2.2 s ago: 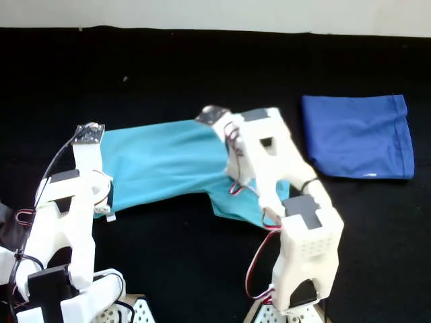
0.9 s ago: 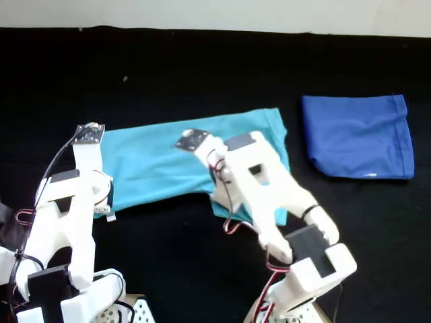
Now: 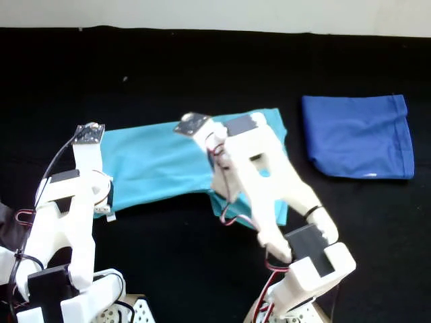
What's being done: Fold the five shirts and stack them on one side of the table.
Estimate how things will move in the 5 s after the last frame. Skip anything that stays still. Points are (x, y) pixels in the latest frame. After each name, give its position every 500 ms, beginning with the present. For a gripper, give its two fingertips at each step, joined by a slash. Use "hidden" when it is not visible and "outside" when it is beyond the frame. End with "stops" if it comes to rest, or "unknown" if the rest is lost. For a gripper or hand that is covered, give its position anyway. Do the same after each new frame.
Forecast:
right gripper: (228, 188)/(232, 185) (203, 201)/(207, 196) (242, 152)/(246, 149) (263, 119)/(268, 117) (260, 128)/(265, 126) (269, 112)/(274, 110) (275, 106)/(281, 104) (280, 106)/(286, 104) (278, 129)/(283, 127) (273, 158)/(278, 156) (272, 181)/(277, 178)

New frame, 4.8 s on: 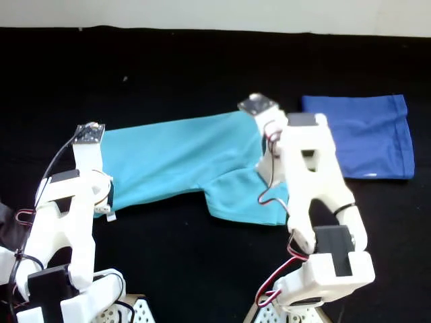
turquoise shirt: (195, 162) (195, 162) (196, 163) (196, 163) (197, 163) (197, 163) (197, 163) (196, 162) (195, 161) (193, 159) (185, 153)
left gripper: (103, 193)/(108, 194) (101, 180)/(106, 180) (96, 169)/(101, 170) (98, 172)/(103, 172) (98, 172)/(103, 172) (98, 172)/(103, 172) (100, 176)/(106, 177) (102, 181)/(108, 182) (104, 185)/(110, 186) (107, 191)/(112, 192) (112, 200)/(117, 201)
right gripper: (270, 176)/(275, 173) (275, 188)/(280, 186) (290, 189)/(294, 186) (268, 194)/(273, 191) (275, 205)/(279, 202) (285, 199)/(290, 196) (265, 215)/(275, 201) (265, 206)/(273, 196) (266, 197)/(271, 191) (266, 183)/(269, 179) (265, 144)/(269, 140)

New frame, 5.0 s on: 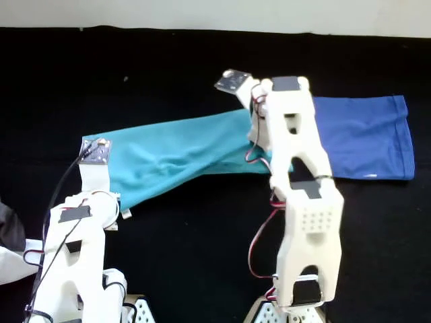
left gripper: (112, 200)/(117, 201) (112, 200)/(117, 201) (112, 200)/(117, 201) (112, 200)/(117, 201) (112, 200)/(117, 201) (112, 200)/(117, 201) (110, 195)/(115, 196) (99, 176)/(106, 176) (86, 179)/(97, 178) (91, 174)/(103, 173) (91, 172)/(97, 172)
right gripper: (265, 144)/(269, 140) (259, 118)/(263, 115) (264, 110)/(274, 104) (264, 150)/(273, 145) (240, 147)/(246, 144) (222, 136)/(227, 134) (222, 135)/(227, 132) (251, 126)/(256, 124) (289, 143)/(294, 141) (303, 184)/(308, 182) (317, 207)/(323, 206)

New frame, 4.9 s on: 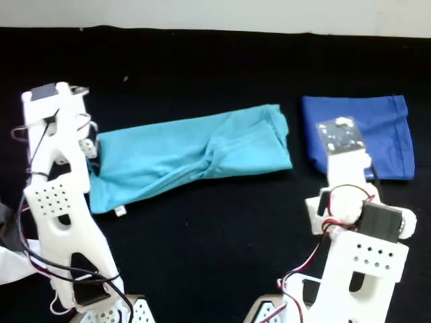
turquoise shirt: (186, 153) (169, 156) (172, 154) (197, 148) (204, 146) (203, 147) (203, 147) (203, 147) (203, 147) (205, 146) (209, 145)
left gripper: (93, 175)/(98, 174) (85, 162)/(90, 161) (127, 146)/(132, 146) (212, 133)/(218, 135) (236, 135)/(242, 138) (236, 146)/(245, 151) (237, 152)/(247, 158) (240, 153)/(246, 156) (242, 160)/(247, 163) (236, 131)/(241, 134) (240, 127)/(246, 129)
right gripper: (318, 203)/(323, 203) (316, 221)/(321, 221) (313, 236)/(319, 236) (311, 243)/(317, 242) stops

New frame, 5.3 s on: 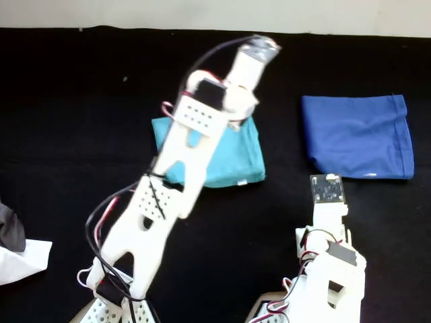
turquoise shirt: (208, 145) (208, 145) (208, 145) (208, 145) (208, 145) (208, 145) (208, 145) (255, 139) (301, 133) (348, 127) (352, 121)
left gripper: (234, 121)/(240, 124) (167, 84)/(172, 85) (136, 128)/(141, 128) (105, 172)/(110, 171) (80, 206)/(85, 204) (78, 204)/(83, 201) stops
right gripper: (311, 243)/(317, 242) (311, 243)/(317, 242) (294, 213)/(302, 212) (277, 183)/(288, 182) (256, 156)/(270, 155) (222, 141)/(242, 141) (231, 143)/(237, 142) (279, 137)/(285, 136) (327, 131)/(333, 130) (375, 125)/(380, 124) (379, 118)/(385, 117)

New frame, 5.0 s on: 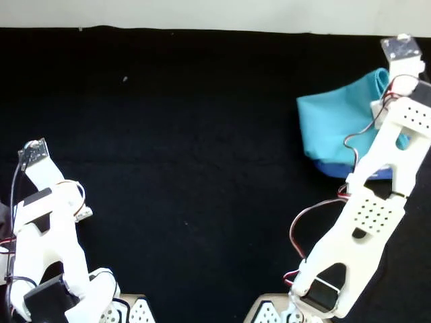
turquoise shirt: (352, 121) (352, 106) (354, 99) (360, 118) (359, 122) (358, 126) (361, 128) (366, 129) (373, 128) stops
right gripper: (379, 118)/(385, 117) (372, 104)/(377, 102) (368, 96)/(373, 94) (376, 111)/(382, 110) (376, 115)/(381, 113) (375, 118)/(381, 117) (381, 119)/(390, 117) (391, 116)/(406, 114) (394, 128)/(404, 127) (391, 129)/(398, 128) (385, 122)/(391, 121)

